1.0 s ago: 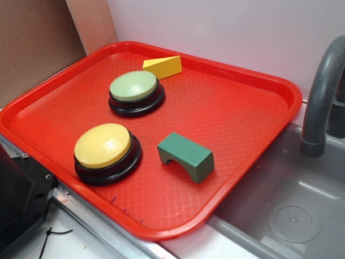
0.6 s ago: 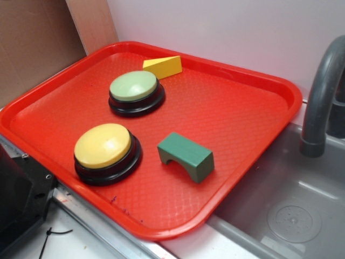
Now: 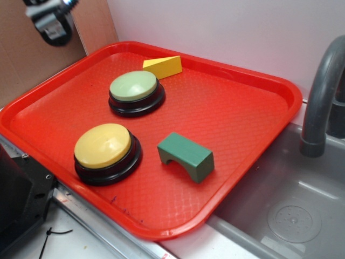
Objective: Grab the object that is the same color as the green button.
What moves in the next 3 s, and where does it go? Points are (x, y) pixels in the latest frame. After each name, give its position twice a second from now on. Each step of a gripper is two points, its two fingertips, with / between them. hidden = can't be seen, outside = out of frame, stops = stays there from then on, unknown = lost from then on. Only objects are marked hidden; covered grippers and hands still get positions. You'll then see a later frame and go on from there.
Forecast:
green arch block: (187, 156) (187, 156) (187, 156) (187, 156) (180, 130) (172, 96) (167, 76)
robot's right gripper: (71, 6)/(72, 31) (155, 40)/(132, 75) (194, 99)/(150, 128) (214, 149)/(171, 173) (212, 160)/(180, 179) (189, 116)/(168, 137) (158, 59)/(159, 78)

